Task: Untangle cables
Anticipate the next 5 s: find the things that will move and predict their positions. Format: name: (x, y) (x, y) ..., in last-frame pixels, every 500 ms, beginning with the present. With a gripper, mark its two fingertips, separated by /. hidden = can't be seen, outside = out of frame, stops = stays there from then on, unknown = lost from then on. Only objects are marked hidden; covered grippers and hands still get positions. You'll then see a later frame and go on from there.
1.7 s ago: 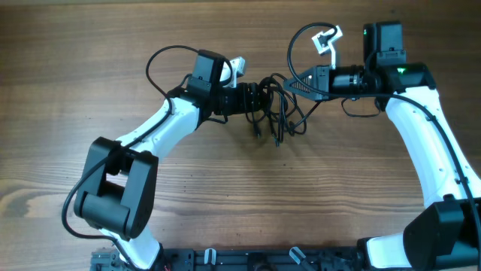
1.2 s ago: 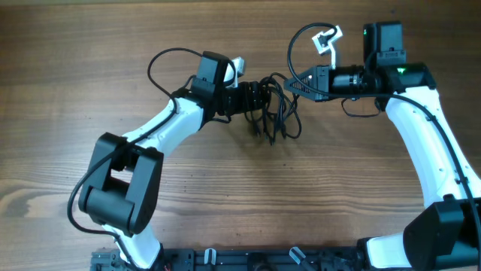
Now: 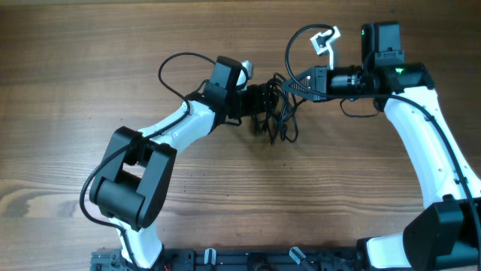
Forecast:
tangled black cables: (277, 108) (279, 110) (289, 115) (301, 120) stops
robot's left gripper: (257, 105)/(278, 99) (257, 105)/(277, 99) (256, 107)/(276, 101) (255, 108)/(276, 101) (254, 108)/(276, 100) (257, 95)/(279, 88) (264, 119)/(284, 112) (266, 127)/(283, 120) stops
robot's right gripper: (284, 85)/(285, 85) (287, 85)/(287, 85) (287, 82)/(304, 83) (286, 81)/(310, 83) (285, 80)/(309, 82) (313, 60)/(337, 71) (339, 52)/(361, 69) (339, 49)/(362, 66) (311, 51)/(336, 65) stops

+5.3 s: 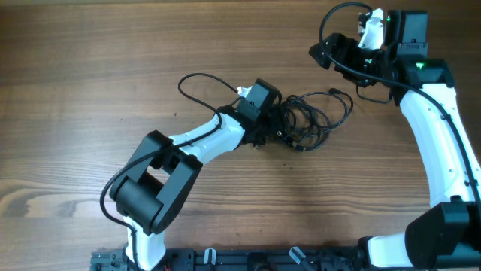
tangled black cables: (303, 121) (303, 121) (303, 121) (304, 121) (308, 123) (274, 93) (270, 101) (271, 105) (271, 105) (260, 104) (240, 103)
robot's left gripper: (266, 126)/(285, 119) (264, 126)/(288, 117) (262, 110)/(286, 99) (273, 114)/(294, 107) (282, 114)/(286, 113) (254, 74)/(255, 74) (250, 87)/(250, 87) (250, 87)/(250, 87) (250, 87)/(250, 87) (246, 90)/(246, 90) (218, 86)/(218, 86)
robot's right gripper: (311, 51)/(336, 64) (312, 51)/(337, 64) (317, 48)/(342, 61) (332, 45)/(357, 60) (332, 47)/(358, 61) (292, 60)/(311, 55) (262, 82)/(272, 72) (262, 79)/(278, 67) (262, 80)/(279, 68) (260, 81)/(277, 69) (242, 93)/(261, 78)

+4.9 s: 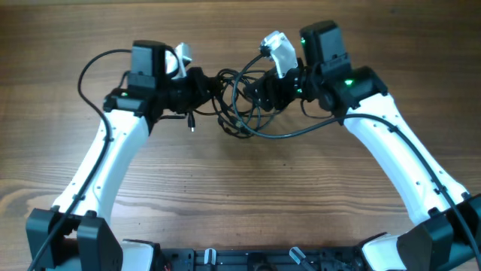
tangled black cables: (240, 103) (242, 103) (240, 104) (240, 109) (316, 81) (286, 109) (274, 117) (274, 117) (277, 119) (278, 119) (272, 118)
robot's left gripper: (220, 87)/(220, 87) (222, 87)/(222, 87) (226, 86)/(227, 86) (214, 91)/(214, 91) (154, 95)/(154, 95) (179, 85)/(179, 85) (239, 87)/(241, 86) (284, 125)/(290, 125) (291, 129)/(294, 129) (292, 130)/(296, 131) (295, 135)/(303, 136)
robot's right gripper: (245, 91)/(263, 77) (241, 91)/(259, 77) (245, 86)/(255, 79) (256, 86)/(257, 85) (367, 62)/(368, 63) (272, 71)/(292, 69) (317, 56)/(340, 66) (336, 52)/(357, 66) stops

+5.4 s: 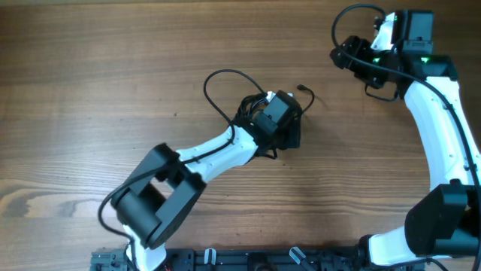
tangled black cables: (267, 117) (247, 75) (241, 74) (239, 79) (244, 77) (268, 68) (272, 74) (278, 73) (275, 72) (265, 90) (256, 92)
robot's left gripper: (294, 133)/(294, 133) (258, 83)/(258, 82) (245, 68)/(245, 68) (245, 79)/(245, 79) (221, 75)/(221, 75) (172, 93)/(172, 93) (154, 104)/(154, 104) (147, 108)/(147, 107) (113, 113)/(114, 113) (139, 111)/(160, 97) (164, 97)/(186, 84)
robot's right gripper: (330, 54)/(352, 67) (303, 58)/(323, 64) (262, 70)/(275, 66) (241, 72)/(253, 66) (272, 69)/(272, 69) (338, 55)/(338, 55) (345, 53)/(346, 54) (348, 54)/(348, 54) (351, 50)/(352, 50) (279, 68)/(280, 68) (276, 47)/(276, 46)

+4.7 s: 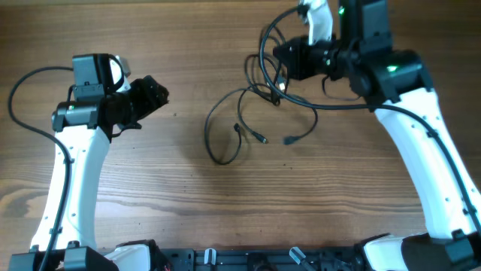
tangled black cables: (261, 98) (260, 95) (263, 96) (264, 96) (265, 99) (266, 100) (266, 100) (267, 101) (267, 101) (267, 102) (260, 110)
robot's left gripper: (146, 107)/(167, 92) (176, 100)/(198, 87) (178, 101)/(201, 88) (177, 101)/(201, 88) (177, 101)/(201, 87) (177, 101)/(201, 87) (177, 100)/(201, 86) (177, 100)/(201, 85) (177, 100)/(201, 85) (177, 100)/(201, 84) (188, 96)/(211, 82)
robot's right gripper: (275, 50)/(276, 50) (274, 49)/(275, 48) (275, 51)/(276, 51) (275, 51)/(276, 51) (278, 54)/(279, 54) (278, 55)/(279, 55) (279, 57)/(280, 57) (281, 57)/(282, 57) (281, 57)/(282, 57) (281, 58)/(282, 58) (277, 63)/(278, 63)

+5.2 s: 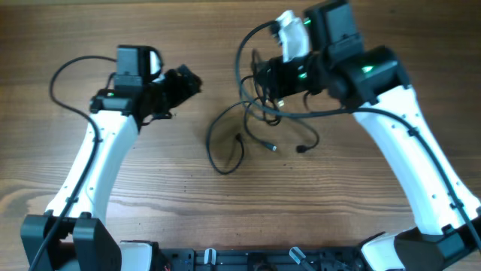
tangled black cables: (256, 116) (240, 146) (245, 142) (245, 142) (246, 143) (251, 144) (256, 145) (256, 145) (256, 145) (259, 141) (201, 49)
robot's left gripper: (176, 98)/(200, 81) (177, 93)/(201, 76) (219, 109)/(240, 102) (232, 112)/(251, 113) (241, 120)/(251, 122) (246, 127)/(252, 129) (235, 102)/(235, 102) (210, 123)/(226, 119) (221, 160)/(235, 153) (233, 135)/(233, 135) (218, 26)/(218, 26)
robot's right gripper: (258, 77)/(259, 77) (249, 85)/(285, 80) (311, 48)/(348, 57) (311, 49)/(348, 57) (311, 49)/(348, 57) (311, 49)/(348, 57) (310, 49)/(348, 57) (310, 52)/(347, 59) (310, 52)/(347, 59) (306, 52)/(342, 58) (289, 47)/(323, 50)

